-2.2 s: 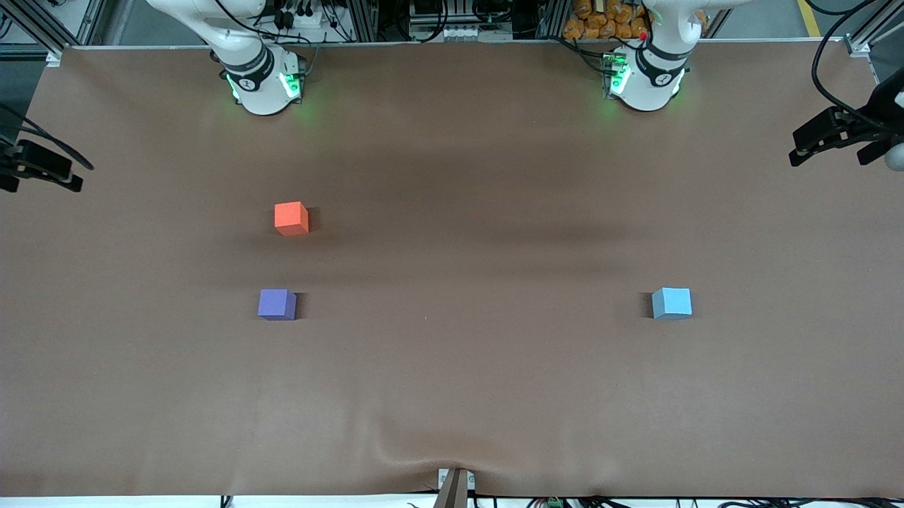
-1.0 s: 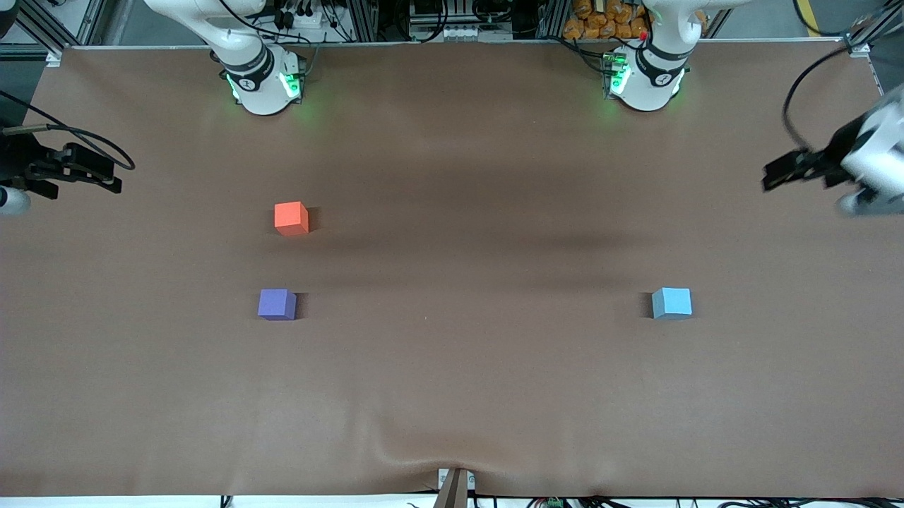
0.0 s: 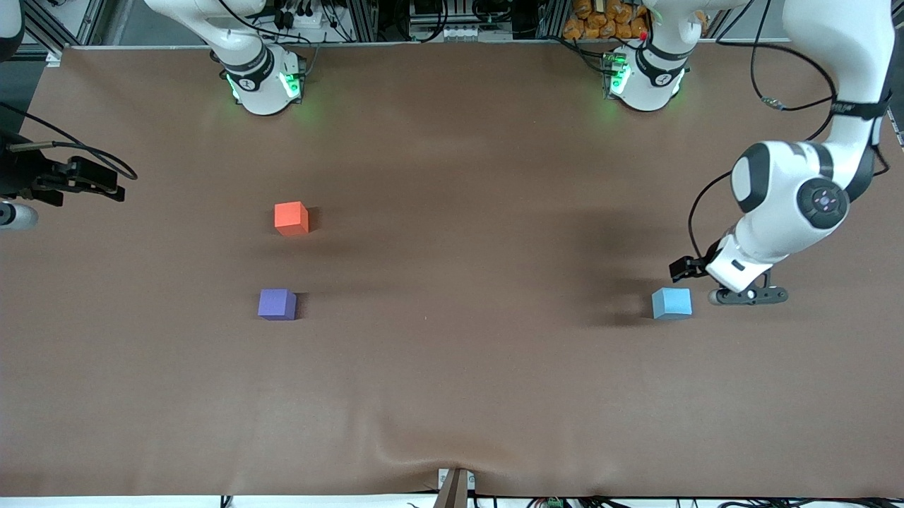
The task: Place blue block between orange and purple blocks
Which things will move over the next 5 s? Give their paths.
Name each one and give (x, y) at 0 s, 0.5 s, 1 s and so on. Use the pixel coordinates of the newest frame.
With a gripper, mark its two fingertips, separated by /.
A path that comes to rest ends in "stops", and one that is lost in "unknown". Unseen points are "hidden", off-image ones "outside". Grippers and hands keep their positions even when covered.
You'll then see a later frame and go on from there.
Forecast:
blue block: (672, 303) (672, 303) (672, 303) (672, 303) (671, 303) (622, 304) (557, 300) (489, 281) hidden hidden (394, 265)
robot's left gripper: (675, 280)/(716, 279) (668, 294)/(708, 292) (663, 300)/(701, 299) (658, 303)/(694, 302) (661, 304)/(683, 304) (621, 306)/(644, 311) (550, 297)/(573, 302) (461, 265)/(484, 271) (407, 248)/(430, 251) (392, 250)/(414, 251) (384, 255)/(423, 257)
robot's right gripper: (65, 201)/(122, 196) (75, 209)/(130, 204) (79, 210)/(134, 205) (82, 213)/(137, 208) (86, 216)/(140, 211) (87, 218)/(141, 213) (88, 223)/(141, 218) (103, 239)/(155, 238) (160, 231)/(203, 248) (223, 221)/(261, 246) (282, 222)/(314, 251)

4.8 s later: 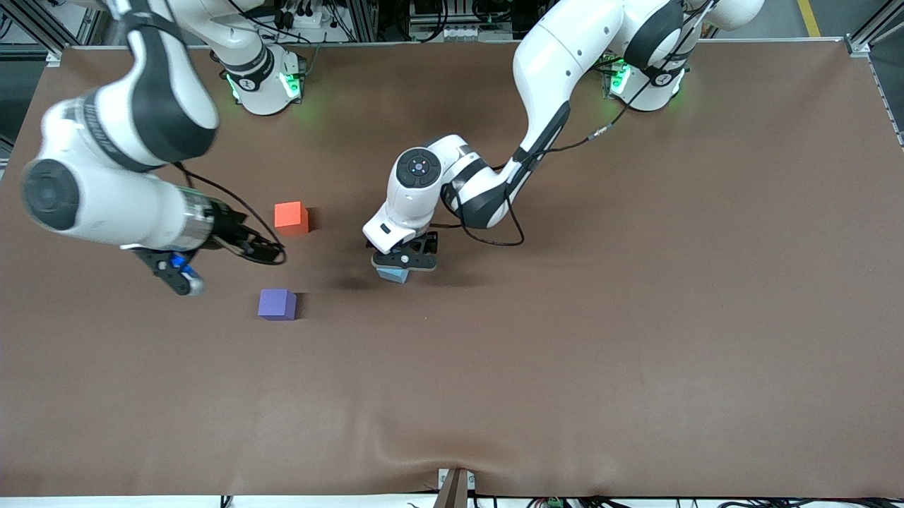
blue block: (394, 265) (394, 265) (394, 265) (394, 265) (394, 265) (394, 265) (394, 265) (394, 264) (382, 261) (333, 240) (276, 225)
robot's left gripper: (380, 251)/(417, 253) (426, 260)/(472, 257) (601, 273)/(653, 258) (732, 252)/(788, 239) (781, 210)/(838, 199) (771, 183)/(827, 175) (772, 184)/(829, 177) (768, 187)/(825, 180) stops
robot's right gripper: (244, 220)/(278, 248) (310, 223)/(337, 254) (357, 227)/(378, 261) (379, 242)/(388, 278) (387, 244)/(393, 279) (393, 240)/(398, 275) (389, 243)/(394, 278) (389, 251)/(392, 275) (381, 259)/(388, 279) (313, 238)/(333, 253) (262, 232)/(287, 231)

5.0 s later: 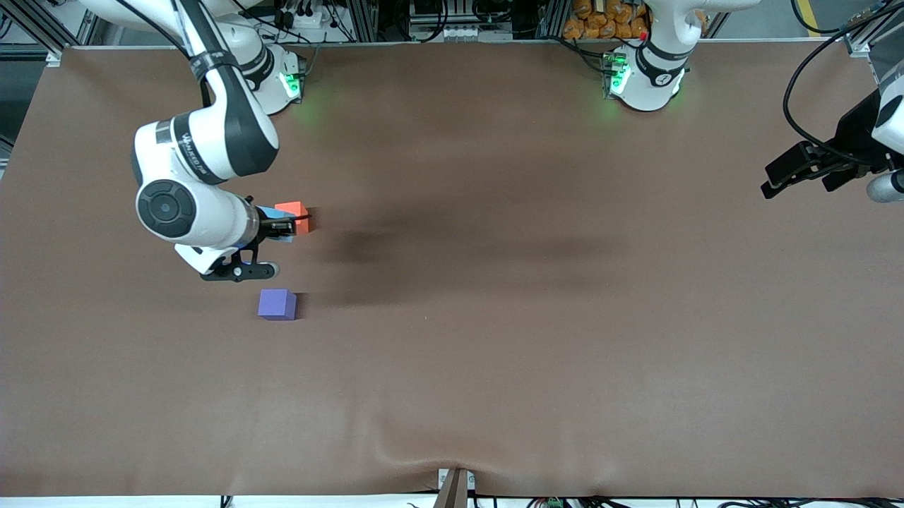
blue block: (275, 224) (275, 234) (275, 243) (277, 251) (283, 253) stops
robot's right gripper: (262, 232)/(287, 231) (270, 250)/(293, 244) (266, 255)/(288, 249) (262, 262)/(284, 257) (271, 262)/(292, 258) (275, 263)/(296, 259) (265, 265)/(301, 258) (220, 260)/(263, 254) (158, 245)/(207, 243) (98, 189)/(153, 187) (80, 173)/(137, 166)

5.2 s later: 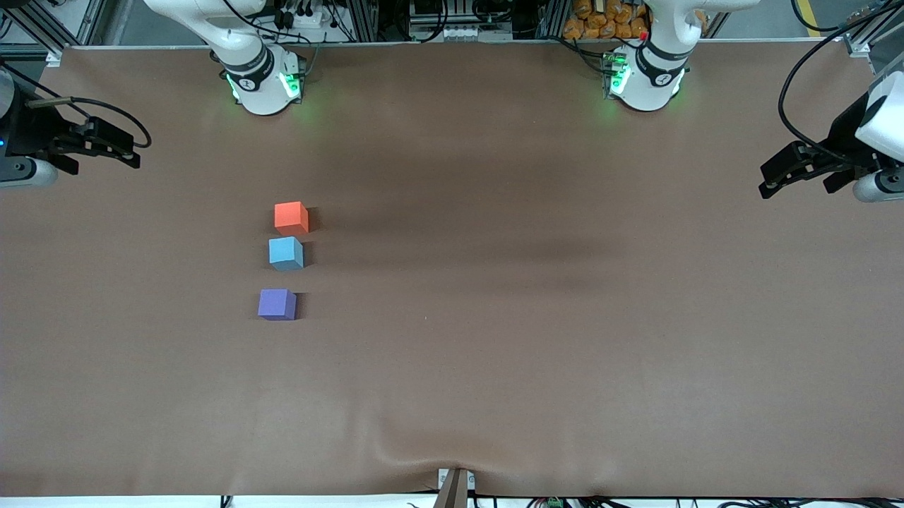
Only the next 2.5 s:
robot's left gripper: (765, 194)/(824, 188) (765, 194)/(824, 188) (765, 194)/(824, 188) (765, 194)/(824, 188) (766, 192)/(825, 186) (773, 176)/(834, 170)

